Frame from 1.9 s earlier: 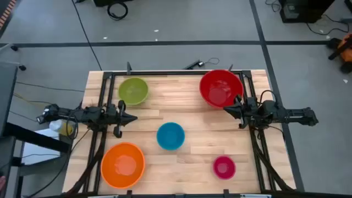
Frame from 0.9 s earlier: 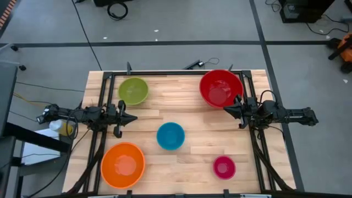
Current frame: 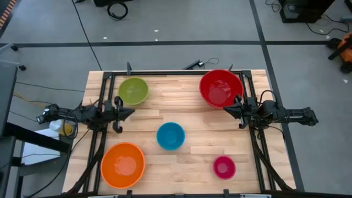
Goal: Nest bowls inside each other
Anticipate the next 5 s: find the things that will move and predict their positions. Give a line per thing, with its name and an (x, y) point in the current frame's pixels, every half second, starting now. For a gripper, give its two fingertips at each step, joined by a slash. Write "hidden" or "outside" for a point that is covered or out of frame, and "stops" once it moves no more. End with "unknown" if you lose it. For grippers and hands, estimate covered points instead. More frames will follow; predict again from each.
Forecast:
orange bowl: (123, 165) (123, 165) (123, 165) (123, 165) (123, 165) (123, 165) (123, 165) (123, 165) (123, 165) (127, 162) (130, 160)
robot's left gripper: (135, 110)/(135, 110) (132, 98)/(132, 98) (145, 99)/(145, 99) (141, 101)/(143, 103) (132, 130)/(133, 134) (126, 139)/(127, 142) (127, 141)/(128, 144) (126, 148)/(127, 152) (132, 155)/(132, 158) (143, 146)/(144, 149) (142, 145)/(143, 148)
robot's right gripper: (224, 109)/(223, 108) (230, 91)/(230, 91) (222, 94)/(222, 94) (196, 101)/(196, 99) (157, 119)/(160, 115) (142, 138)/(145, 133) (141, 145)/(145, 140) (142, 149)/(145, 144) (142, 151)/(145, 146) (145, 149)/(148, 144) (146, 146)/(149, 141)

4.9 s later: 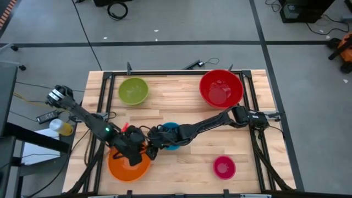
orange bowl: (129, 160) (132, 160) (131, 160) (136, 157) (136, 159) (136, 159) (138, 157) (139, 143) (175, 99) (205, 83) (217, 87)
robot's left gripper: (144, 146)/(144, 149) (139, 141)/(140, 144) (140, 138)/(141, 141) (140, 136)/(141, 138) (135, 130)/(136, 133) (135, 139)/(135, 141) (139, 144)/(139, 144) (138, 136)/(138, 136) (134, 103)/(134, 104) (137, 99)/(139, 102) (141, 91)/(143, 93)
robot's right gripper: (145, 148)/(148, 143) (145, 144)/(148, 139) (146, 146)/(148, 142) (150, 141)/(150, 141) (145, 138)/(146, 138) (144, 137)/(147, 134) (147, 146)/(149, 140) (146, 133)/(146, 132) (186, 80)/(187, 80) (226, 75)/(227, 75) (230, 85)/(234, 85)

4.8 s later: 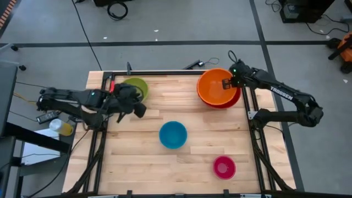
green bowl: (133, 91) (133, 92) (133, 92) (133, 92) (133, 91) (132, 90) (129, 86) (130, 85) (130, 86) (134, 87) (146, 92)
robot's left gripper: (140, 94)/(143, 96) (144, 92)/(147, 94) (144, 94)/(150, 99) (136, 95)/(140, 101) (129, 92)/(131, 97) (120, 85)/(124, 90) (119, 85)/(123, 89) (119, 85)/(123, 88) (130, 96)/(133, 101) (136, 99)/(138, 103) (150, 102)/(151, 105)
robot's right gripper: (231, 82)/(232, 82) (228, 81)/(235, 80) (210, 75)/(214, 73) (177, 94)/(180, 89) (150, 104)/(152, 97) (142, 107)/(142, 100) (140, 104)/(140, 97) (139, 97)/(138, 90) (146, 95)/(147, 87) (155, 91)/(156, 84) (161, 98)/(160, 91)

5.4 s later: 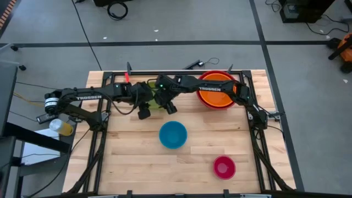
green bowl: (155, 95) (153, 94) (164, 81) (196, 70) (217, 84) (216, 90) stops
blue bowl: (173, 135) (173, 135) (173, 135) (173, 135) (173, 135) (173, 135) (173, 135) (174, 131) (198, 97) (209, 90) (212, 92)
robot's left gripper: (149, 101)/(150, 105) (146, 103)/(148, 107) (146, 99)/(148, 103) (148, 87)/(150, 91) (155, 97)/(157, 100) (157, 103)/(159, 107) (157, 112)/(159, 116) (156, 111)/(157, 114) (155, 106)/(156, 110) (156, 103)/(158, 106) (156, 102)/(158, 106)
robot's right gripper: (159, 109)/(156, 102) (160, 110)/(157, 104) (162, 100)/(161, 99) (196, 71)/(197, 70) (208, 97)/(208, 96) (196, 99)/(202, 94) (175, 125)/(178, 120) (177, 126)/(177, 126) (206, 87)/(206, 86) (218, 92)/(221, 92) (220, 91)/(227, 90)

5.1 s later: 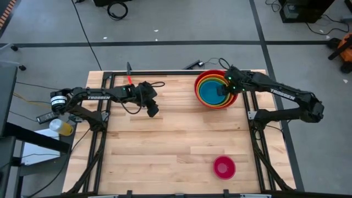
small pink bowl: (224, 167) (224, 167) (224, 167) (214, 139) (201, 105) (208, 95) (212, 93) stops
robot's left gripper: (156, 102)/(158, 106) (158, 103)/(159, 107) (160, 114)/(161, 118) (158, 122)/(158, 126) (163, 107)/(163, 111) (162, 98)/(163, 102) (161, 94)/(163, 97) (150, 90)/(150, 90) (149, 113)/(149, 113) (142, 112)/(142, 112) (138, 116)/(138, 116)
robot's right gripper: (221, 92)/(227, 91) (223, 138)/(226, 133) (224, 160)/(226, 153) (214, 162)/(214, 161) (200, 106)/(200, 106) (217, 92)/(218, 92) (210, 89)/(217, 86) (200, 104)/(200, 103) (220, 107)/(220, 107) (220, 112)/(220, 112) (220, 114)/(220, 114)

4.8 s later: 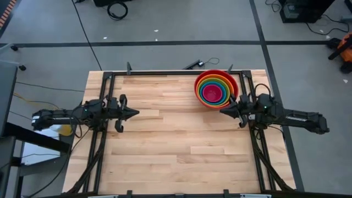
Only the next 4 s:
robot's right gripper: (220, 111)/(220, 111) (220, 118)/(220, 118) (219, 122)/(219, 122) stops

